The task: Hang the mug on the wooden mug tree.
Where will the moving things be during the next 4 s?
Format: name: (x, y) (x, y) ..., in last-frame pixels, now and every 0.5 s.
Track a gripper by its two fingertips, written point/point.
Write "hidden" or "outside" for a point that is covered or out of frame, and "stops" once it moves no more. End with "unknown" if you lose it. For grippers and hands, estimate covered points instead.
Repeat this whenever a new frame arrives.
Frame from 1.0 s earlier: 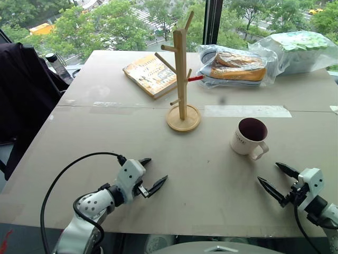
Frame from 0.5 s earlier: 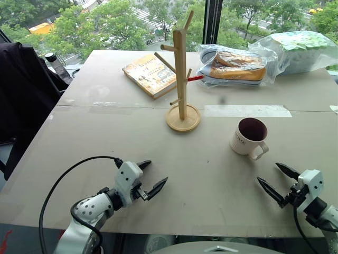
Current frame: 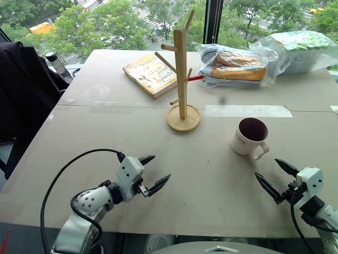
pale pink mug with dark interior: (249, 138) (249, 138) (247, 138) (246, 154) (232, 131) (215, 103) (200, 90) (195, 94) (191, 98)
left gripper: (156, 156)/(171, 174) (178, 136)/(190, 162) (181, 133)/(192, 160) (181, 134)/(192, 160) (172, 127)/(187, 150) (162, 118)/(181, 137) (153, 121)/(175, 136) (151, 137)/(172, 150) (148, 152)/(169, 165)
right gripper: (254, 171)/(275, 159) (242, 156)/(265, 149) (252, 151)/(258, 150) (256, 153)/(261, 151) (240, 124)/(244, 121) (221, 87)/(223, 84) (210, 81)/(213, 76) (224, 114)/(232, 104) (238, 146)/(251, 131)

